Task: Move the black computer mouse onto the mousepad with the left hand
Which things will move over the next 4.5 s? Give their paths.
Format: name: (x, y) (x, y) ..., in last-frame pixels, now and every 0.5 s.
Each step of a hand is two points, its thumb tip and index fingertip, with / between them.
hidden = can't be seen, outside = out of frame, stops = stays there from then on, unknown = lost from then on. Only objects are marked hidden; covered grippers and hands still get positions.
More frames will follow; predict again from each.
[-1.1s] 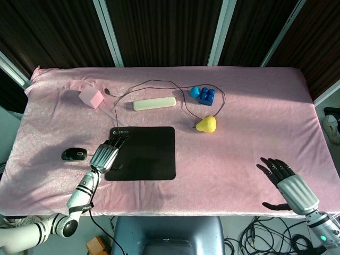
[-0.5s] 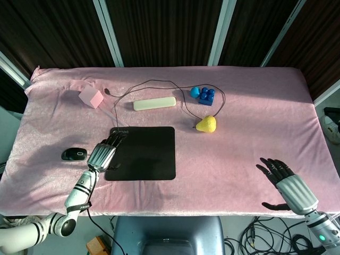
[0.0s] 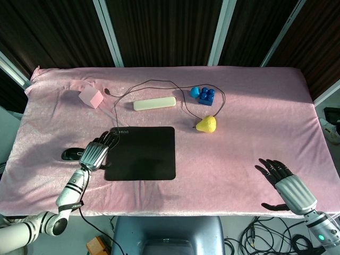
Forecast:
black computer mouse: (74, 155) (74, 155) (74, 155) (74, 154) (74, 153) (82, 153) (113, 150) (137, 152) (146, 156) (147, 156)
left robot hand: (110, 164)/(118, 135) (93, 164)/(101, 136) (81, 163)/(89, 135) (74, 162)/(81, 137) (73, 161)/(79, 142) (82, 161)/(85, 144) (111, 159)/(116, 141) (135, 160)/(140, 143) (143, 164)/(149, 143) (142, 164)/(150, 138)

